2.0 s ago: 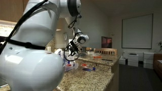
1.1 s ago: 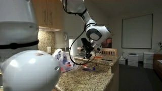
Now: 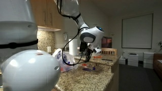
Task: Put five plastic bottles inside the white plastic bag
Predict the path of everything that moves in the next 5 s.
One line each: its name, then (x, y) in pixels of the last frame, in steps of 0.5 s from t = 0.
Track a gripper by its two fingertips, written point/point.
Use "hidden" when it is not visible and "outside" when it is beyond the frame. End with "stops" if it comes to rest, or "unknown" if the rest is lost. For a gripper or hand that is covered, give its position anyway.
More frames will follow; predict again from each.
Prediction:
clear plastic bottle with blue cap: (88, 67) (88, 67) (88, 67) (88, 67) (88, 67) (88, 67) (87, 67) (86, 68) (84, 65) (81, 60) (75, 59)
gripper: (85, 62)/(85, 56) (87, 62)/(87, 56) (89, 63)/(89, 58) (92, 68)/(92, 62) (92, 71)/(93, 65) (93, 73)/(94, 67) (92, 72)/(93, 68) (92, 71)/(93, 69) (92, 69)/(93, 67) (88, 63)/(89, 61) (83, 61)/(83, 60)

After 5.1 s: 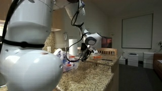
clear plastic bottle with blue cap: (75, 59) (70, 58) (68, 58) (65, 59) (62, 58) hidden hidden hidden hidden hidden hidden
gripper: (82, 61)/(83, 60) (77, 60)/(77, 59) (76, 58)/(76, 57) (72, 59)/(71, 57) (68, 55)/(67, 54) (67, 55)/(66, 54) (65, 59)/(64, 57) (65, 60)/(62, 57) (68, 58)/(64, 53) (77, 51)/(72, 47) (82, 55)/(77, 52)

